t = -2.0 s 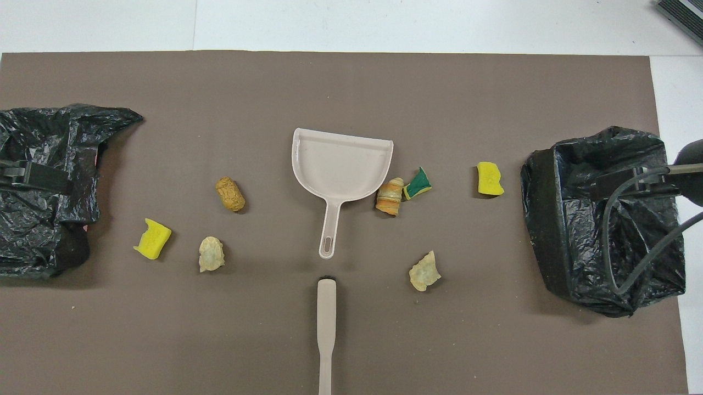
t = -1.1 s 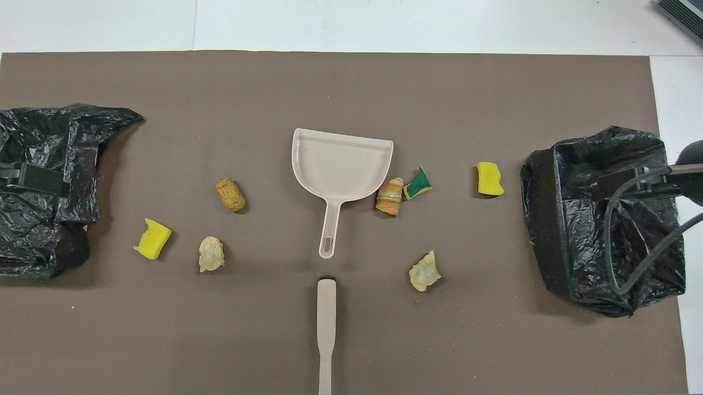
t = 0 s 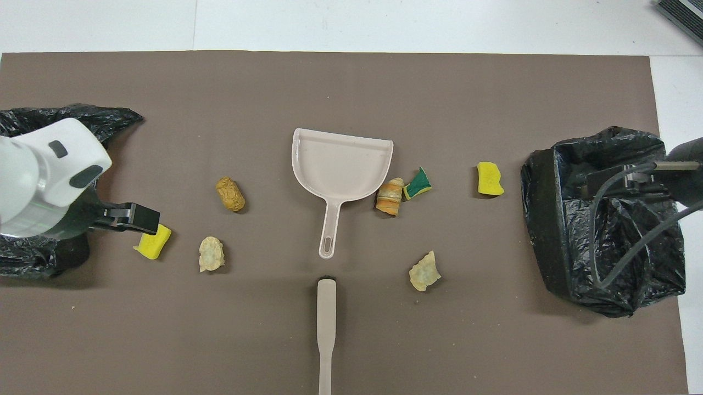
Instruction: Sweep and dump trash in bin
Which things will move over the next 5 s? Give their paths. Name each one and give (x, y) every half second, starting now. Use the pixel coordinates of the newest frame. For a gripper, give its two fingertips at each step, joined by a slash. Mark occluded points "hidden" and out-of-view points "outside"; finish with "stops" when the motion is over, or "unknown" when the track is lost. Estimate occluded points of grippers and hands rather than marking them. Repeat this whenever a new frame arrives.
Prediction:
beige dustpan: (339, 176) (339, 176) (339, 176) (339, 176) (339, 176) (339, 176) (337, 176) (334, 176) (328, 175) (310, 174) (309, 192)
beige hand brush: (326, 342) (326, 342) (326, 342) (326, 342) (326, 342) (326, 341) (305, 323) (266, 289) (217, 252) (155, 234) (111, 253)
robot's left gripper: (154, 228)/(96, 226) (229, 266)/(174, 260) (296, 316)/(246, 306) (339, 363)/(295, 355) (342, 378)/(300, 369) (328, 373)/(314, 370) (316, 359)/(305, 357) (272, 311)/(260, 311) (222, 276)/(209, 276) (155, 253)/(141, 254) (109, 272)/(96, 274)
robot's right gripper: (645, 195)/(585, 193) (590, 180)/(532, 176) (503, 169)/(452, 164) (414, 174)/(368, 170) (361, 193)/(318, 192) (352, 207)/(312, 206) (345, 216)/(313, 214) (337, 219)/(323, 217) (332, 218)/(318, 218) (341, 211)/(328, 217) (358, 214)/(349, 225)

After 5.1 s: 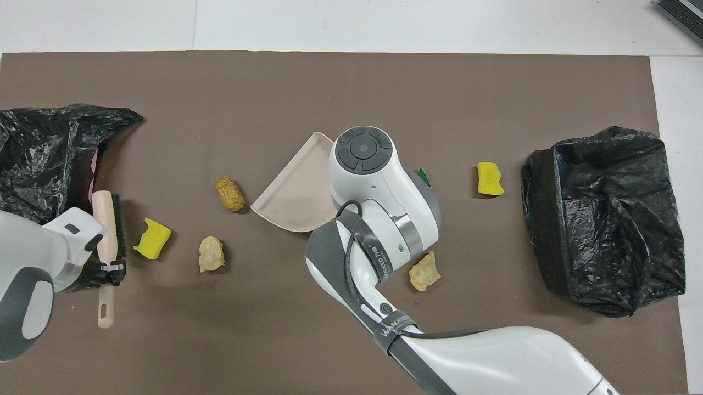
beige dustpan: (309, 194) (324, 206) (331, 216) (331, 221) (330, 223) (330, 224) (330, 225) (330, 225) (332, 221) (334, 215) (364, 196)
beige hand brush: (105, 256) (147, 271) (208, 272) (273, 265) (285, 251) (235, 231) (194, 221) (218, 231) (232, 238) (225, 239) (231, 243)
yellow sponge piece: (153, 238) (169, 234) (217, 225) (287, 212) (327, 208) (332, 208) (332, 209) (332, 210) (335, 206) (339, 201) (372, 182)
brown nugget: (230, 194) (230, 194) (231, 192) (235, 191) (236, 191) (236, 189) (238, 192) (263, 200) (289, 207) (309, 211) (342, 194)
pale bread piece with striped crust: (211, 253) (211, 253) (239, 250) (299, 239) (332, 235) (335, 236) (335, 237) (335, 238) (337, 235) (341, 231) (371, 215)
robot's left gripper: (113, 278)/(100, 280) (154, 292)/(141, 296) (222, 289)/(211, 294) (293, 284)/(282, 287) (305, 273)/(294, 275) (250, 252)/(238, 255) (191, 240)/(179, 241) (213, 252)/(202, 251) (263, 274)/(253, 270) (237, 264)/(225, 264) (230, 261)/(218, 262)
robot's right gripper: (360, 214)/(351, 225) (376, 209)/(372, 222) (379, 205)/(380, 218) (378, 206)/(380, 220) (376, 209)/(378, 223) (377, 210)/(378, 223) (377, 212)/(378, 226) (377, 213)/(378, 226) (377, 213)/(378, 226) (379, 207)/(379, 220) (414, 184)/(414, 198)

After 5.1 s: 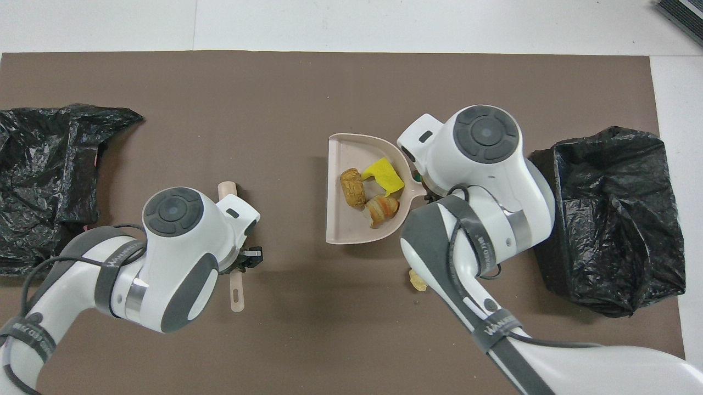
beige dustpan: (373, 190) (463, 182) (552, 183) (629, 207) (651, 222) (650, 222) (650, 225) (648, 224) (649, 223) (663, 223) (668, 219)
beige hand brush: (233, 245) (283, 285) (317, 315) stops
yellow sponge piece: (383, 176) (473, 170) (562, 171) (637, 191) (663, 201) (662, 199) (658, 203) (642, 206) (628, 209) (612, 189) (604, 177)
brown nugget: (353, 188) (441, 181) (530, 182) (607, 206) (631, 222) (628, 223) (623, 227) (599, 230) (578, 234) stops
pale bread piece with striped crust: (381, 210) (467, 206) (553, 209) (631, 230) (662, 240) (668, 236) (662, 239) (632, 243) (604, 243) stops
robot's left gripper: (242, 265)/(230, 267) (304, 303)/(292, 305) (325, 339)/(314, 341) (325, 292)/(285, 305) (270, 219)/(230, 233) (187, 170)/(143, 179) (109, 163)/(58, 169) (90, 174)/(32, 176) (89, 185)/(30, 184) (86, 188)/(27, 187) (82, 187)/(23, 188)
robot's right gripper: (432, 182)/(432, 197) (522, 176)/(523, 191) (620, 180)/(621, 196) outside outside outside outside outside outside outside outside

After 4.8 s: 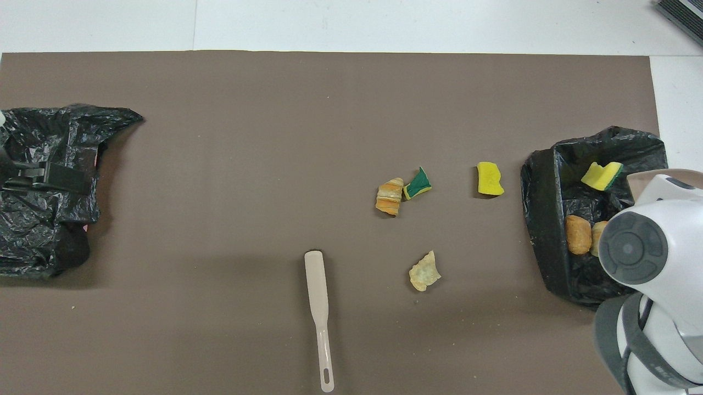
beige dustpan: (672, 223) (664, 215) (591, 179) (502, 145) (406, 119) (359, 129) (329, 141) (322, 151) (315, 156) stops
robot's left gripper: (82, 187)/(23, 188) (82, 187)/(23, 188) (82, 187)/(23, 188) (82, 187)/(23, 188) (82, 187)/(23, 188) (82, 187)/(23, 188) (82, 187)/(23, 188) (82, 187)/(23, 188) (87, 188)/(28, 187) (102, 189)/(44, 186) (119, 177)/(62, 173)
robot's right gripper: outside outside (679, 182)/(673, 201) (553, 180)/(540, 192) (438, 167)/(423, 172) (365, 169)/(351, 170) (329, 183)/(315, 182) (319, 192)/(305, 191) (322, 194)/(308, 194) (329, 191)/(303, 192) (336, 197)/(300, 199)

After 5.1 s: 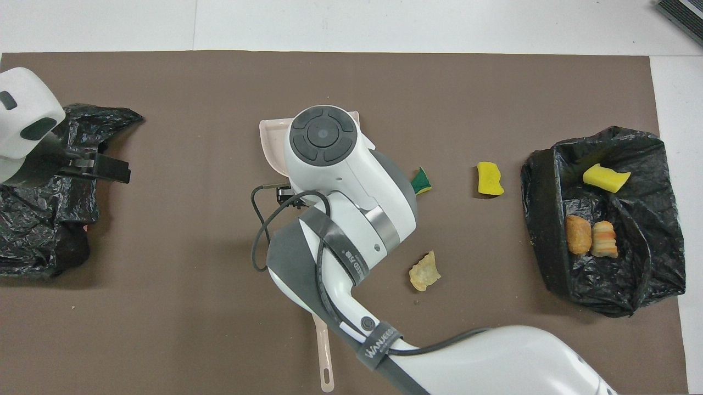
beige dustpan: (312, 157) (312, 157) (312, 157) (312, 157) (312, 157) (310, 156) (302, 154) (289, 154) (299, 172) (313, 188) (326, 202)
beige hand brush: (320, 317) hidden (320, 317) (320, 317) (320, 317) (325, 313) (355, 297) (423, 267) (486, 212) (513, 210) (514, 210)
robot's left gripper: (123, 175)/(67, 170) (172, 156)/(121, 155) (260, 153)/(214, 154) (319, 178)/(277, 177) (336, 205)/(299, 206) (323, 214)/(304, 215) (307, 206)/(294, 207) (272, 211)/(258, 209) (247, 222)/(236, 214) (247, 228)/(240, 216) (255, 232)/(250, 219)
robot's right gripper: (339, 202)/(301, 204) (343, 278)/(303, 284) (345, 336)/(308, 342) (343, 361)/(308, 366) (336, 363)/(317, 366) (331, 362)/(319, 364) (360, 353)/(347, 352) (423, 320)/(411, 318) (492, 257)/(480, 256) (528, 248)/(515, 248) (529, 249)/(516, 250)

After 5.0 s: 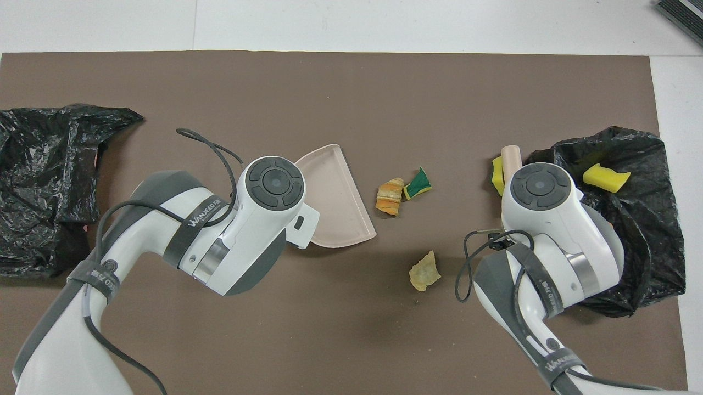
beige dustpan: (326, 202) (329, 211) (332, 216) (332, 222) (329, 241) (331, 250) (331, 250) (331, 251) (331, 250) (329, 245) (317, 226)
beige hand brush: (515, 210) (461, 226) (384, 240) (371, 240) (377, 257) (407, 270) (449, 284) (435, 290) (396, 282) (353, 268) (356, 267)
orange striped croissant piece: (389, 196) (385, 197) (333, 199) (321, 204) (331, 219) (334, 227) (334, 227) (333, 229) (329, 228) (322, 223) (317, 207)
green and yellow sponge piece: (417, 184) (414, 184) (355, 176) (346, 181) (356, 200) (361, 210) (361, 210) (361, 210) (349, 208) (329, 203) (315, 191)
yellow sponge piece: (501, 176) (444, 191) (362, 210) (345, 215) (349, 239) (349, 250) (349, 250) (349, 251) (342, 250) (329, 247) (325, 232)
pale bread piece: (424, 271) (424, 271) hidden hidden hidden hidden (421, 270) (409, 267) (371, 266) (330, 267) (330, 261)
robot's left gripper: (255, 232)/(250, 219) (255, 236)/(252, 223) (257, 241)/(254, 228) (259, 240)/(257, 226) (255, 240)/(257, 227) (256, 241)/(258, 228) (255, 243)/(258, 229) (254, 246)/(257, 232) (256, 249)/(257, 236) (256, 247)/(257, 233) (246, 236)/(246, 222)
robot's right gripper: (529, 249)/(517, 249) (474, 265)/(462, 266) (404, 280)/(393, 283) (393, 282)/(382, 286) (392, 311)/(379, 314) (419, 320)/(405, 321) (474, 335)/(461, 334) (457, 342)/(445, 341) (390, 328)/(378, 329) (364, 314)/(352, 316) (373, 316)/(360, 319)

